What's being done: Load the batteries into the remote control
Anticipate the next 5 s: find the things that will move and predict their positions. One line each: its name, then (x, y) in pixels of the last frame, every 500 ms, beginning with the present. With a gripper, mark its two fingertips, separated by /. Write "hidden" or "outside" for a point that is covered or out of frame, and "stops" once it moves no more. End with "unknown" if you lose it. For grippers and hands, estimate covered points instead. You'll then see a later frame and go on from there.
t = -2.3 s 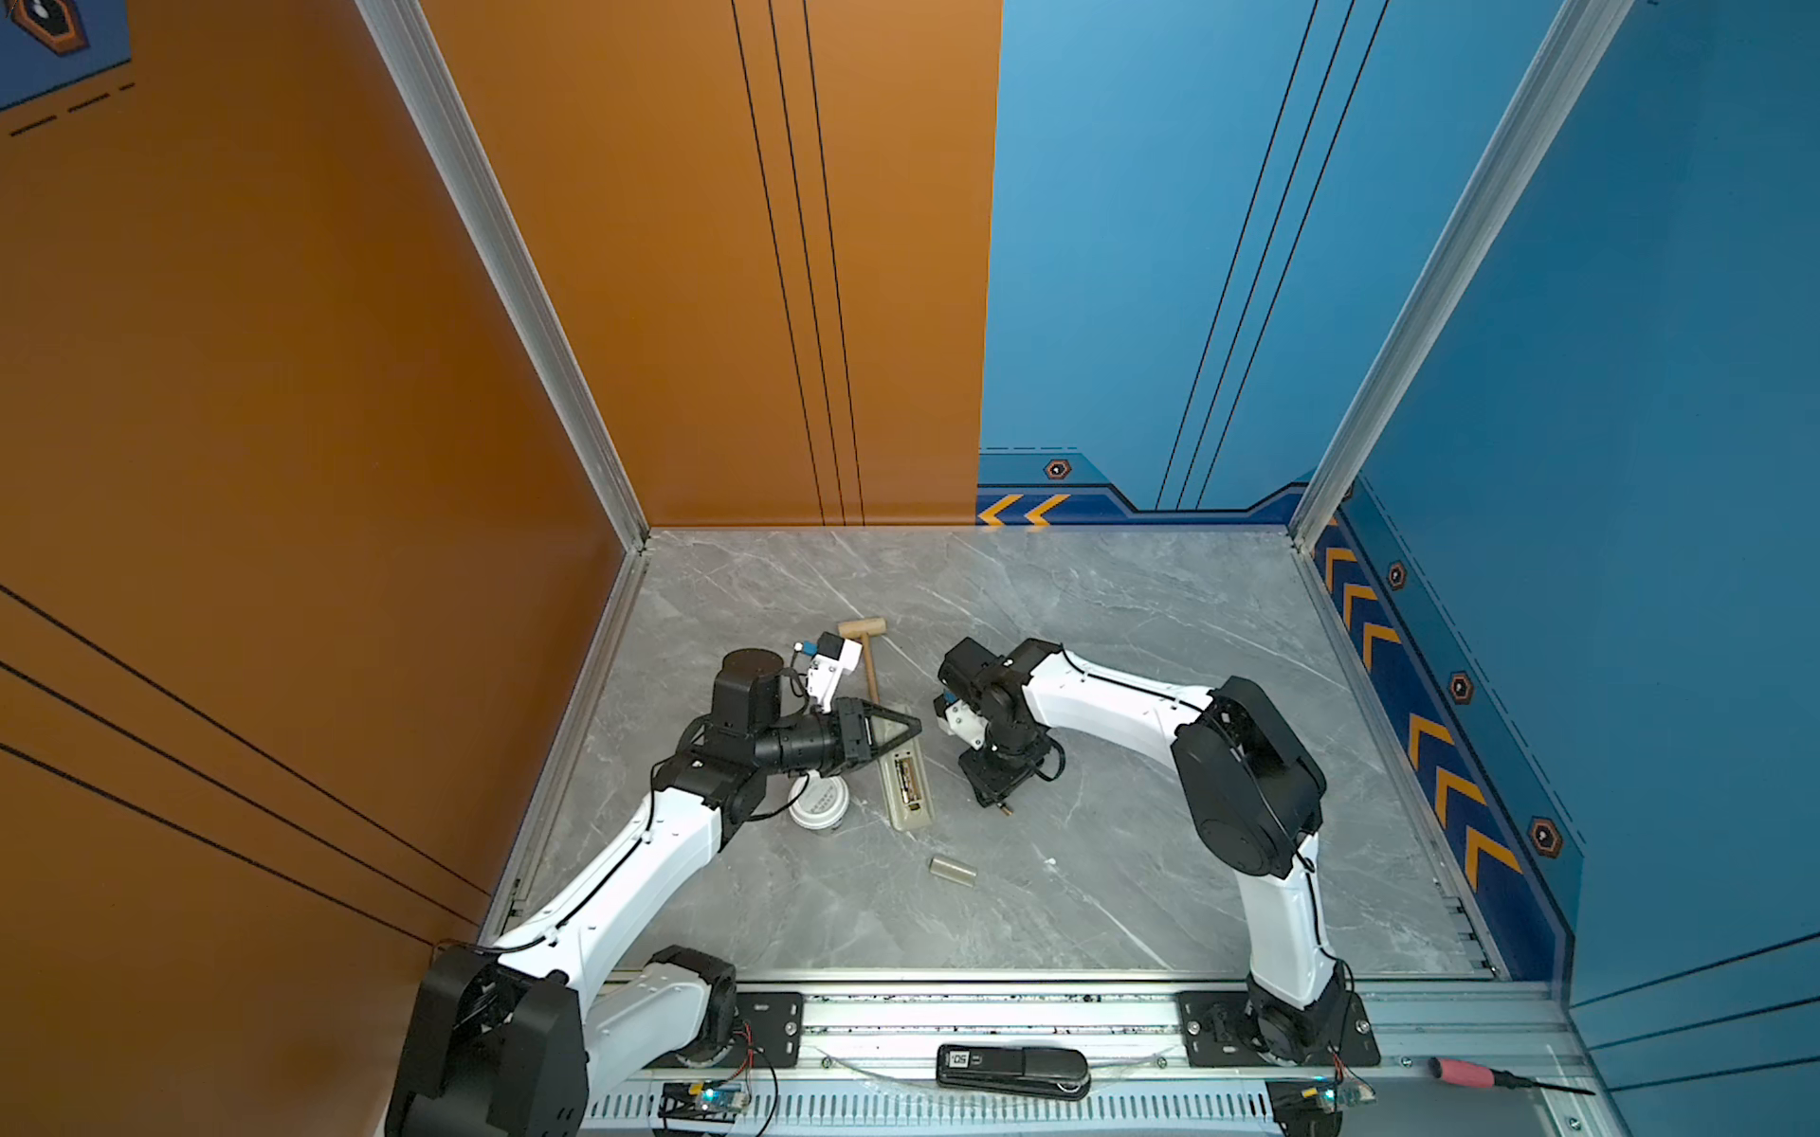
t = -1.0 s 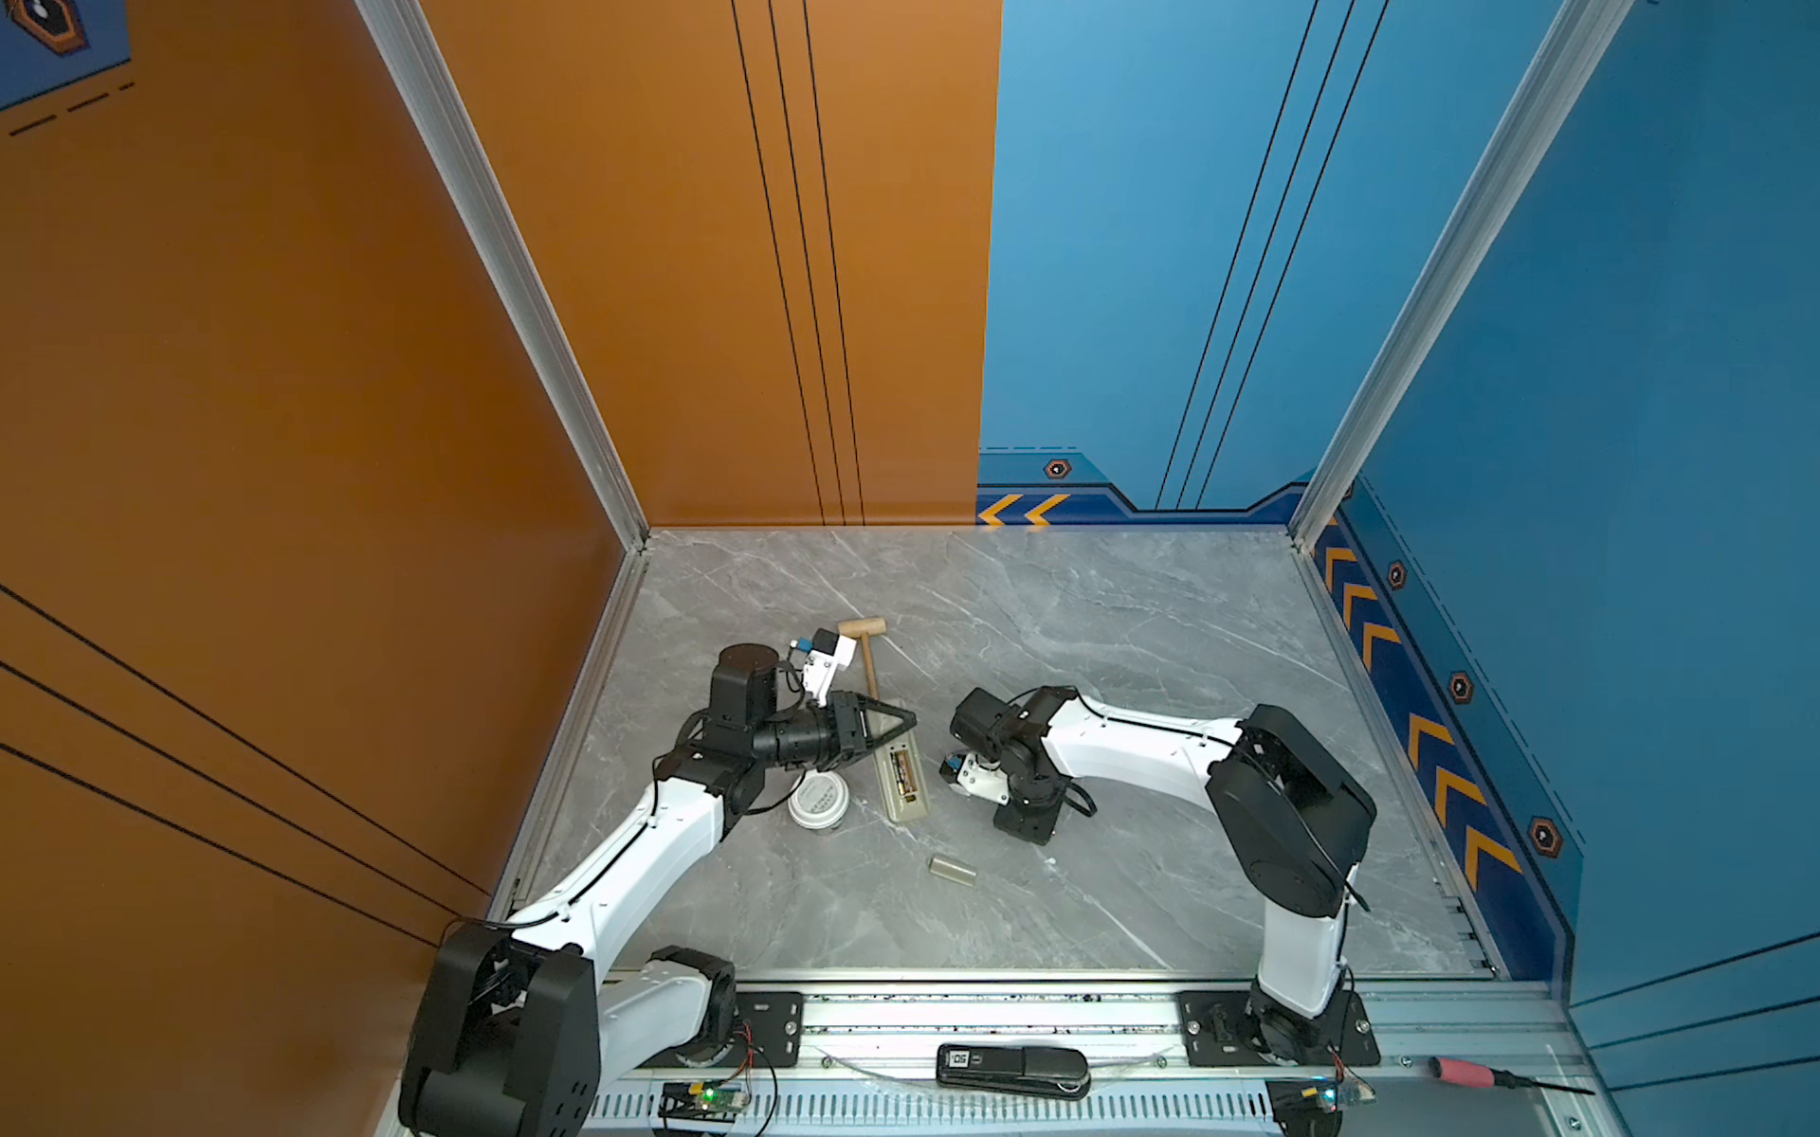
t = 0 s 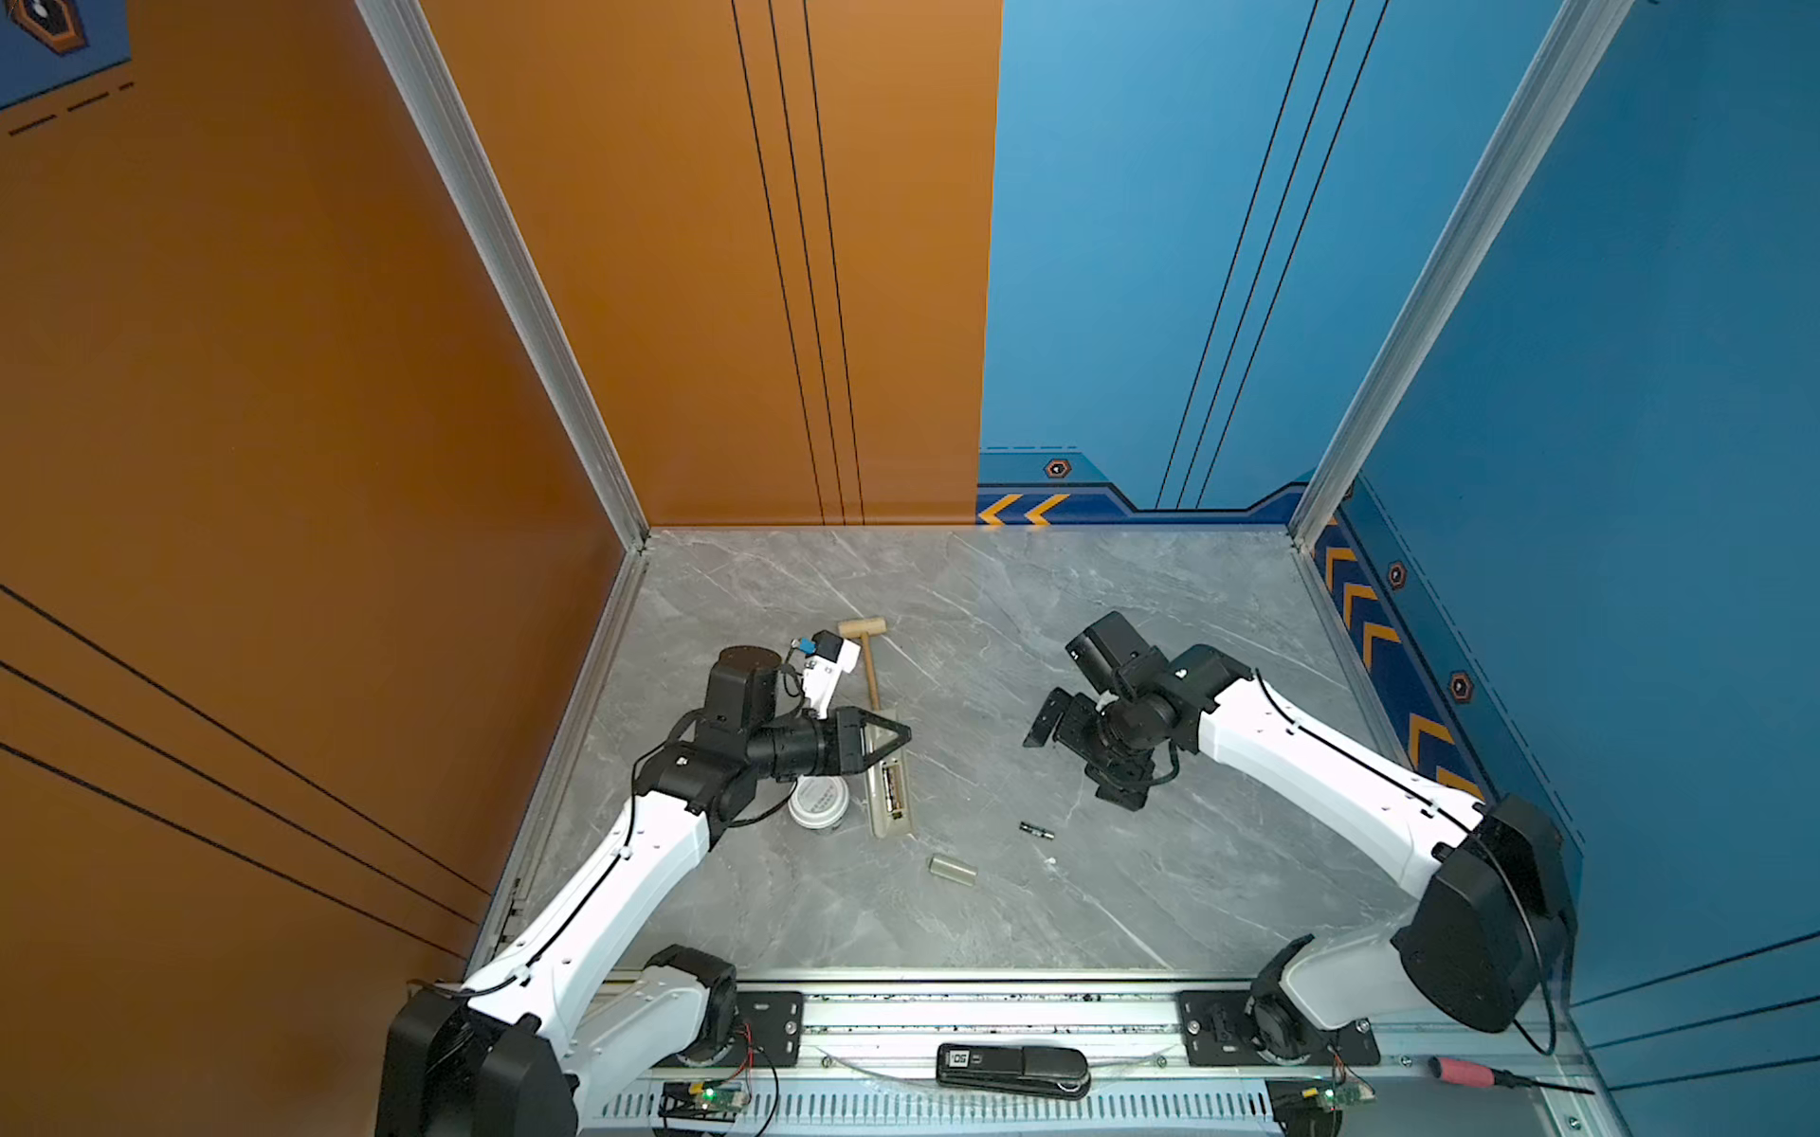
beige remote control: (884, 779) (876, 793) (874, 788) (871, 785) (870, 785) (882, 785) (902, 784) (907, 779) (913, 779) (922, 763) (932, 748)
small dark battery: (1035, 830) (1035, 830) (1035, 830) (1035, 830) (1038, 830) (1075, 807) (1078, 824) (1081, 824) (1081, 824) hidden hidden
robot's left gripper: (899, 736)/(908, 735) (890, 747)/(900, 749) (888, 743)/(898, 745) (889, 740)/(899, 742) (887, 740)/(898, 743) (899, 742)/(909, 744) (919, 739)/(928, 741) (927, 737)/(937, 739) (931, 740)/(941, 742) (939, 726)/(948, 727) (945, 709)/(955, 709)
robot's right gripper: (1031, 746)/(1095, 792) (1009, 778)/(1041, 832) (1015, 805)/(1036, 844) (1027, 817)/(1042, 847) (1039, 829)/(1040, 830) (1080, 808)/(1081, 808) (1076, 827)/(1082, 826) (1071, 807)/(1094, 807) (1067, 810)/(1083, 810) (1079, 813)/(1082, 813) (1059, 760)/(1062, 759)

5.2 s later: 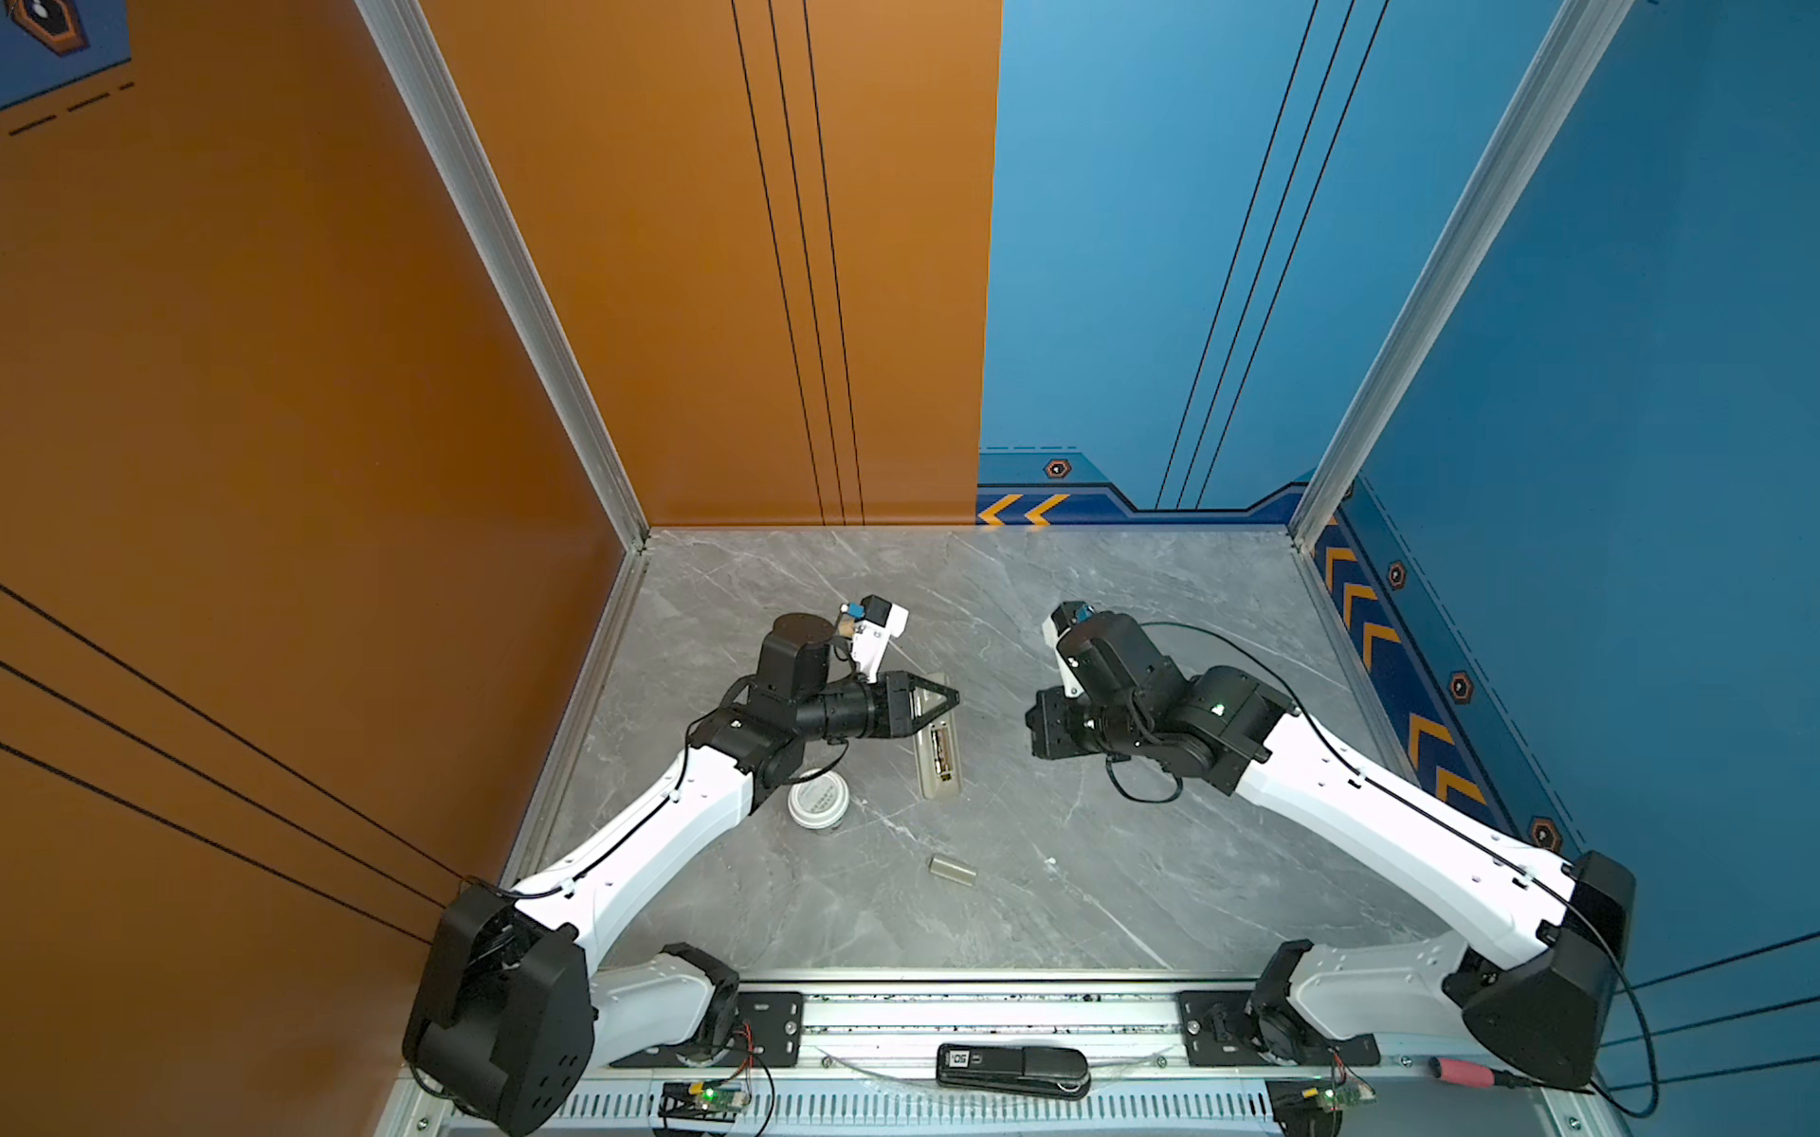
small dark battery: hidden hidden (953, 713) hidden hidden hidden (958, 731) (955, 739) stops
robot's left gripper: (948, 699)/(957, 699) (948, 690)/(957, 686) (944, 672)/(951, 666) (945, 664)/(953, 657) (946, 663)/(953, 656) (950, 662)/(957, 656) (958, 671)/(964, 667) (960, 682)/(966, 679) stops
robot's right gripper: (1034, 718)/(1037, 717) (962, 672)/(964, 672) (948, 681)/(950, 680) (950, 680)/(951, 680) (948, 688)/(950, 687) (938, 697)/(969, 685) (981, 688)/(1023, 640) (974, 732)/(984, 694) (959, 728)/(964, 700) stops

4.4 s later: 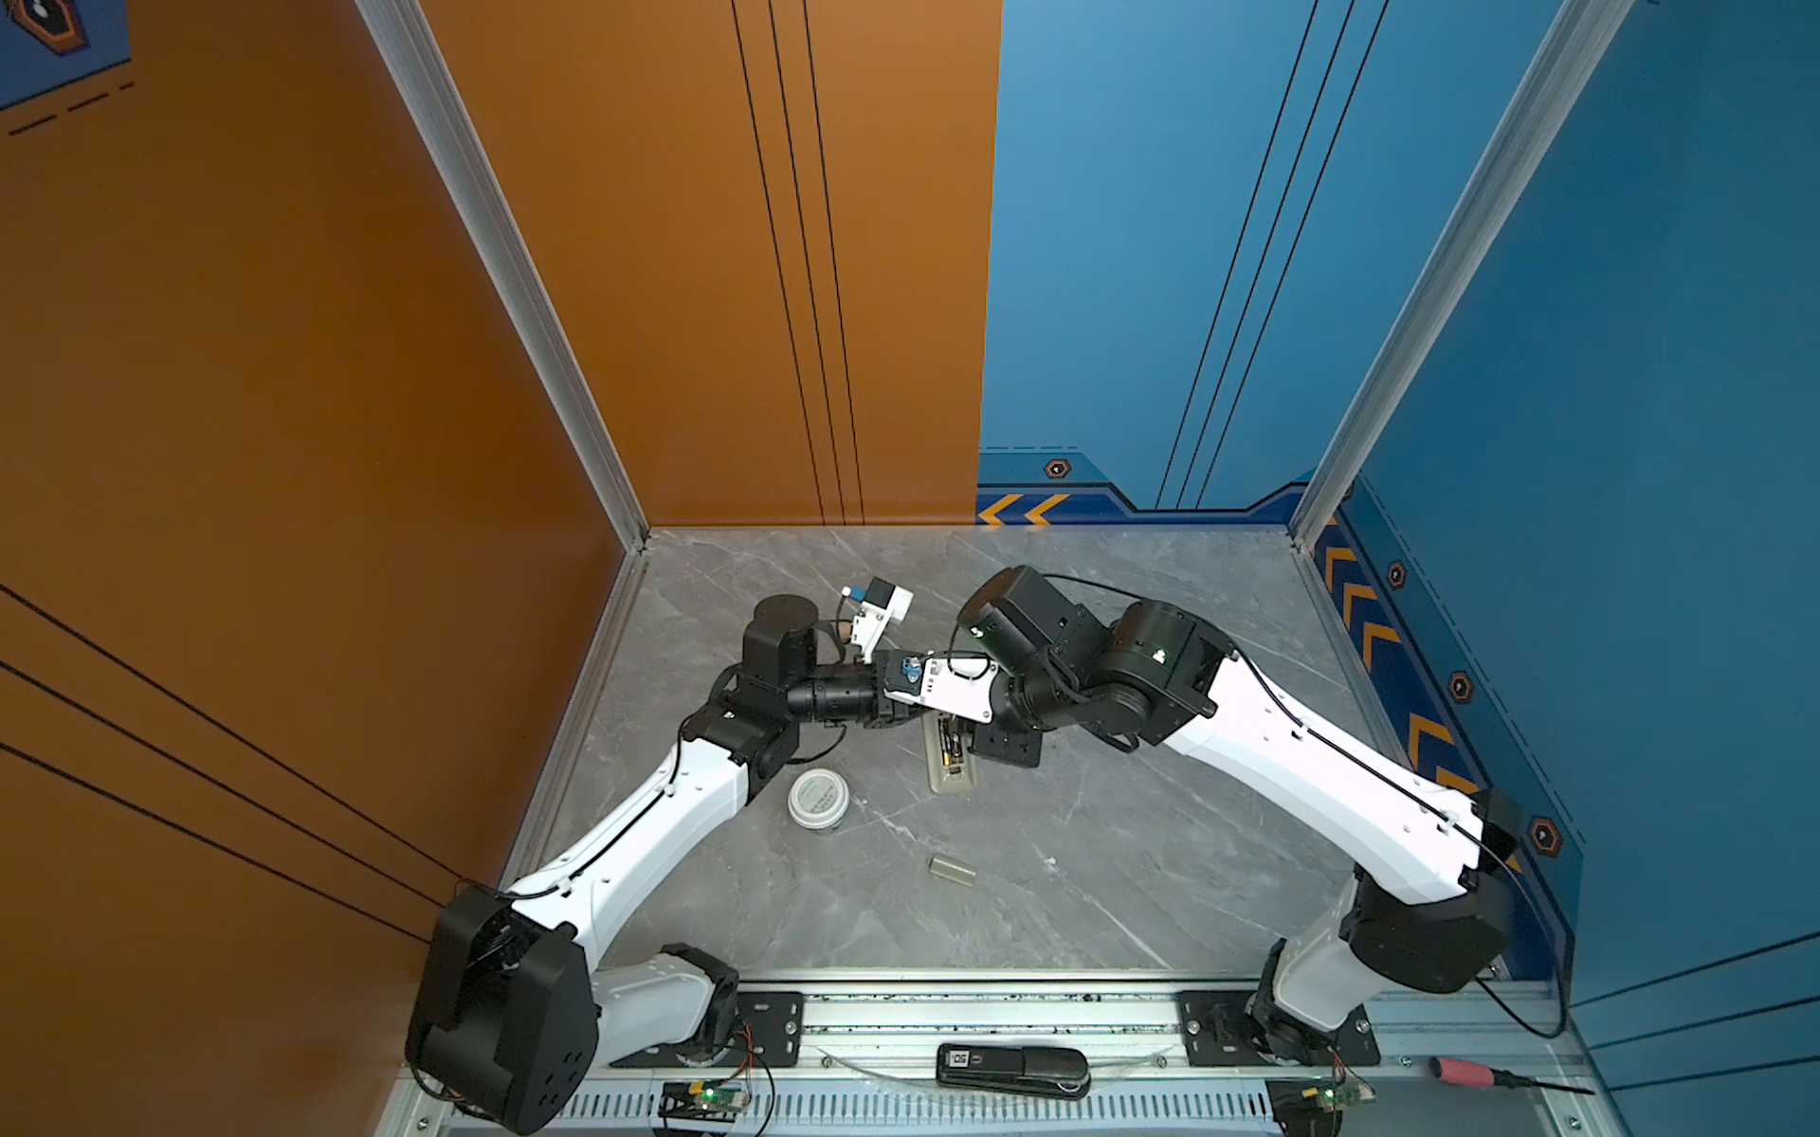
robot's right gripper: (956, 726)/(959, 705) (957, 728)/(960, 710) (959, 730)/(961, 718) (960, 734)/(961, 723) (959, 737)/(960, 730) stops

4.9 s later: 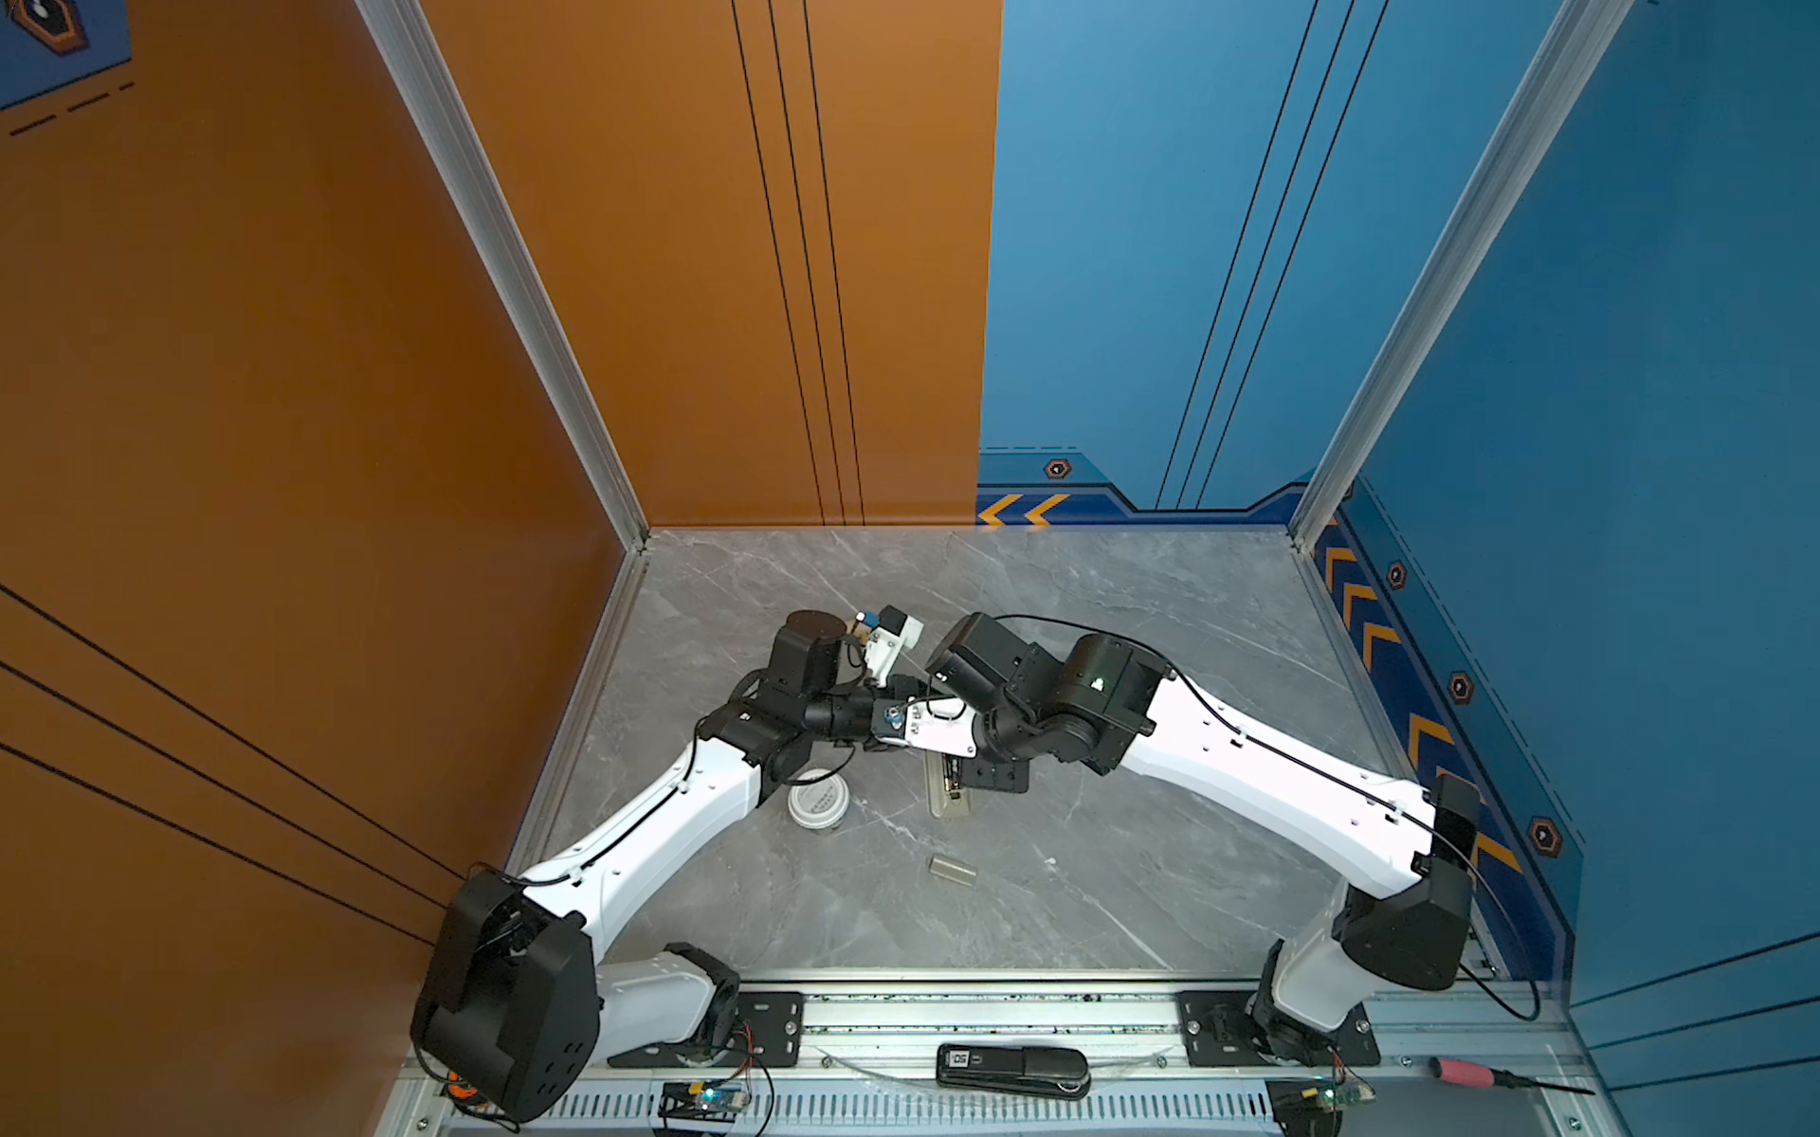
beige remote control: (944, 762) (944, 762) (944, 764) (946, 762) (947, 746) (933, 735) (914, 736) (897, 743) (867, 764) (837, 799) (822, 813)
small dark battery: (953, 773) (953, 773) (953, 775) (955, 774) hidden (938, 745) (922, 747) (907, 753) (879, 772) (851, 805) (836, 822)
robot's left gripper: (964, 719)/(972, 716) (966, 719)/(974, 716) (967, 723)/(975, 720) (968, 721)/(976, 718) (967, 699)/(975, 697) (949, 683)/(956, 681) (924, 686)/(931, 684) (904, 701)/(914, 697) (870, 700)/(882, 695) (830, 746)/(843, 741) (822, 754)/(835, 751)
robot's right gripper: (958, 746)/(958, 745) (958, 749)/(958, 747) (957, 753)/(957, 751) (959, 754)/(959, 749) (954, 772)/(961, 725) (955, 727)/(983, 668) (1001, 697)/(1058, 651) (1020, 738)/(1078, 699) (996, 761)/(1057, 738) (961, 783)/(1031, 813) (917, 826)/(973, 880)

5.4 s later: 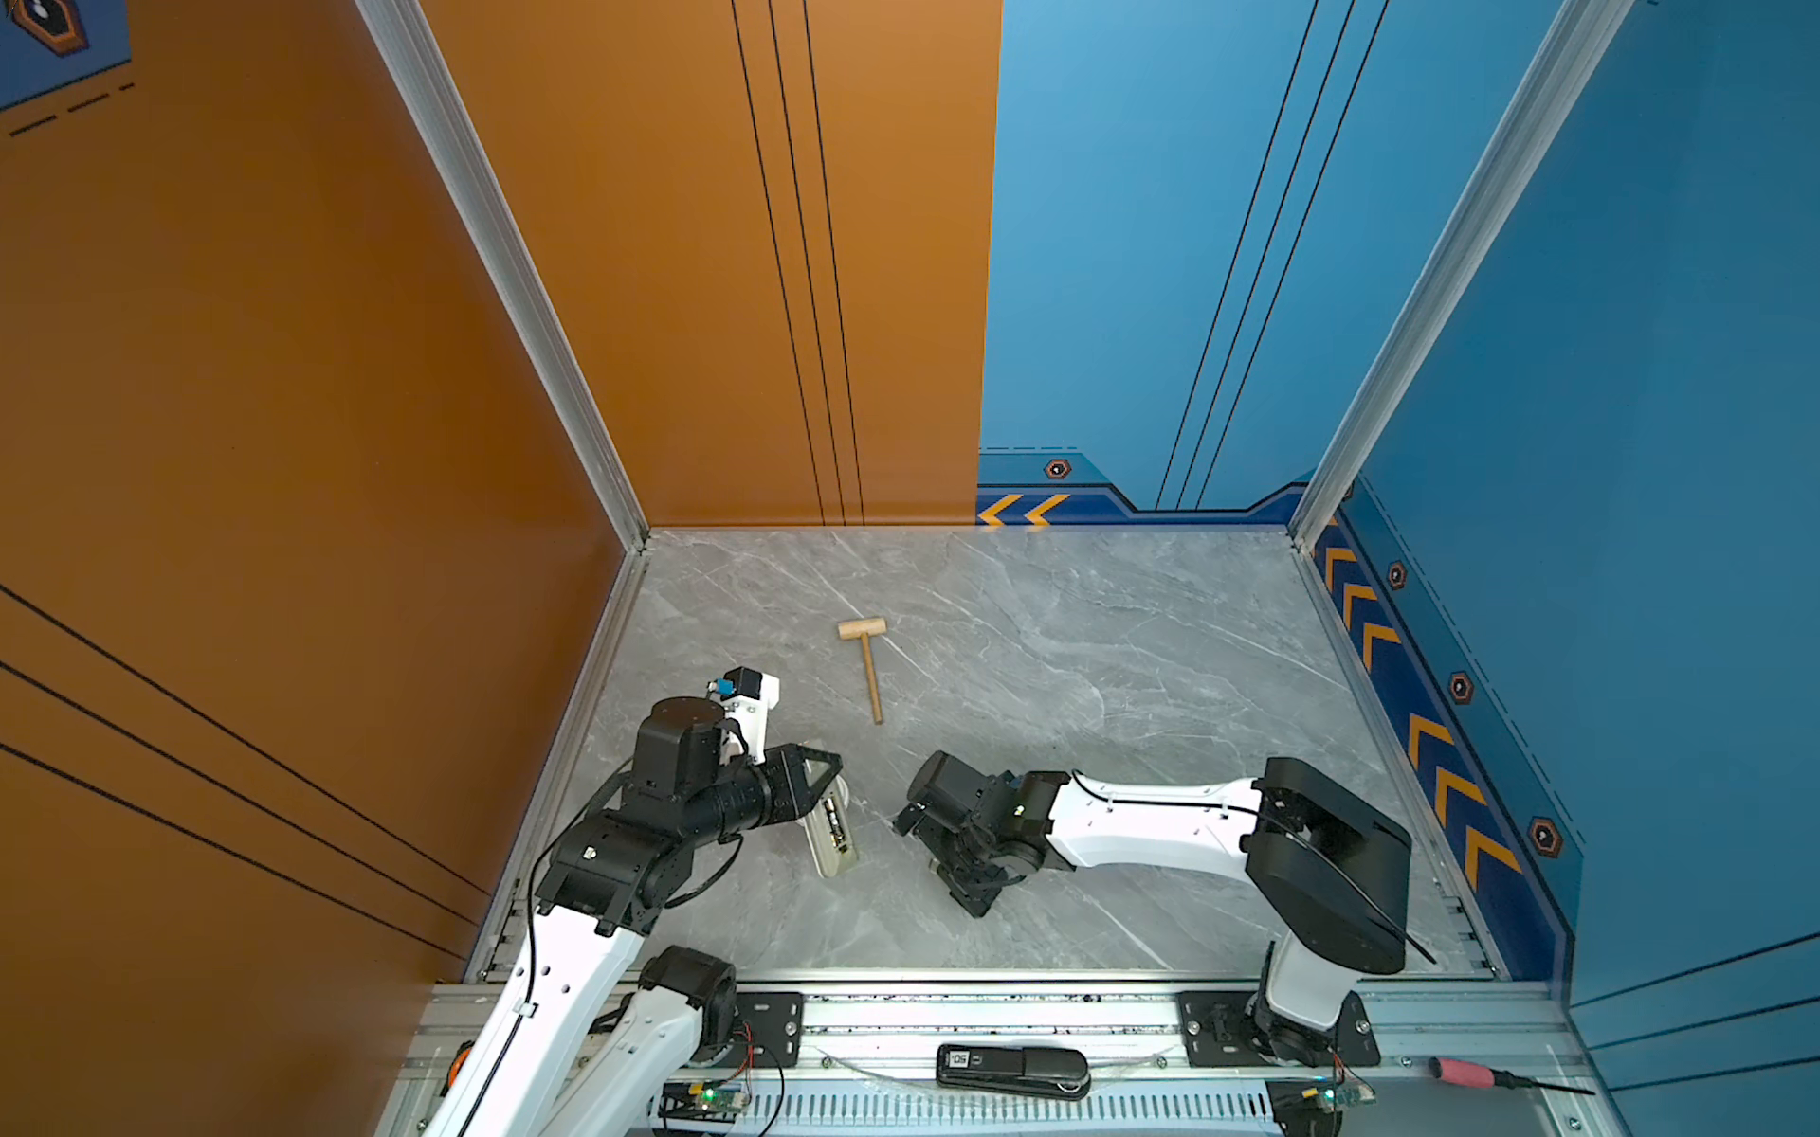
robot's right gripper: (901, 831)/(951, 889) (914, 825)/(966, 881) (913, 786)/(967, 833) (917, 802)/(982, 837) (902, 821)/(971, 852) (914, 833)/(984, 863) (920, 843)/(991, 870) (924, 849)/(984, 870) (928, 856)/(975, 871) stops

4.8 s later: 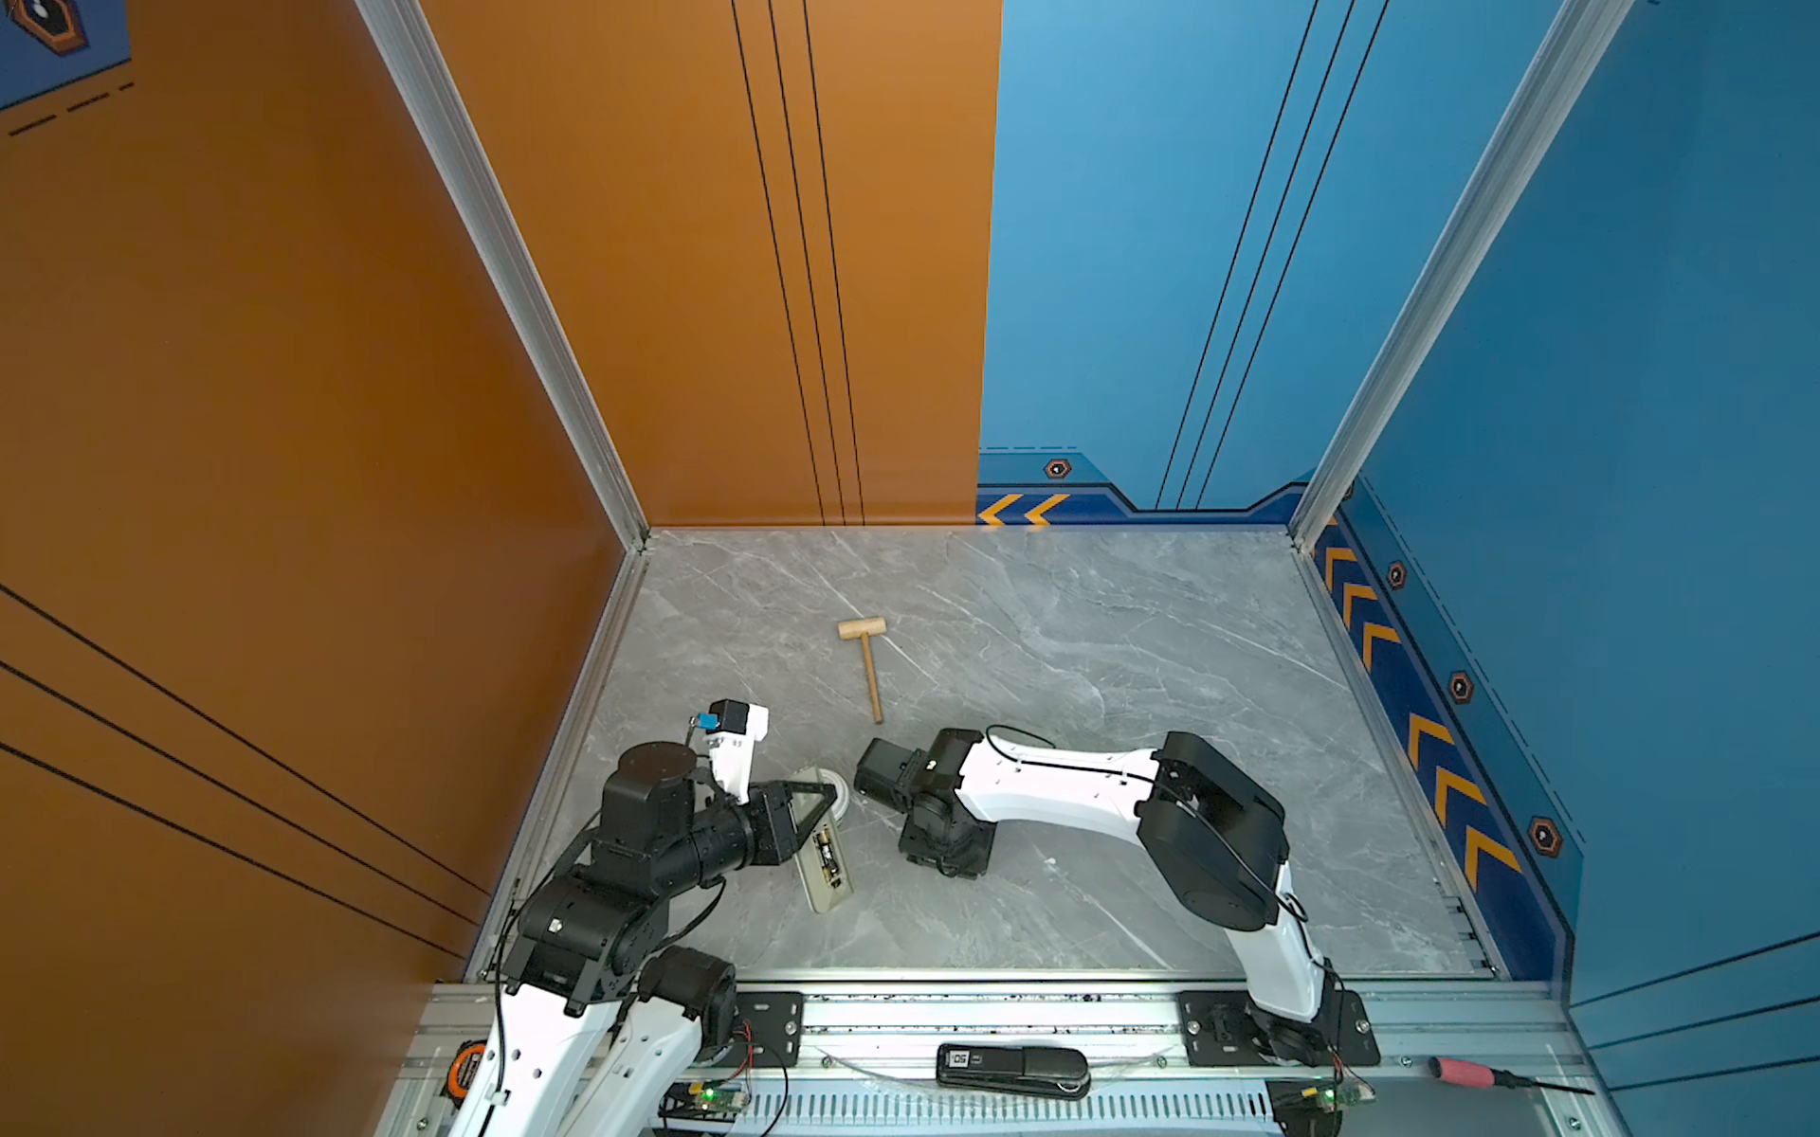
beige remote control: (816, 856) (818, 858) (819, 858) (821, 860) (823, 862) (828, 863) (835, 849) (843, 821) (847, 804) stops
small dark battery: (828, 864) (830, 866) (830, 867) (832, 869) (834, 870) (840, 872) (848, 858) (857, 830) (861, 813) hidden hidden
robot's left gripper: (821, 794)/(834, 792) (822, 796)/(834, 794) (823, 796)/(836, 795) (825, 798)/(838, 796) (830, 799)/(843, 798) (835, 802)/(848, 800) (843, 793)/(855, 791) (850, 766)/(862, 764) (849, 749)/(861, 746) stops
robot's right gripper: (935, 858)/(964, 866) (955, 862)/(983, 870) (964, 860)/(996, 867) (965, 854)/(996, 860) (969, 855)/(991, 860) (977, 857)/(991, 859) (970, 831)/(984, 827) (914, 834)/(927, 827) (886, 833)/(900, 827) (865, 825)/(879, 820) (862, 824)/(876, 819)

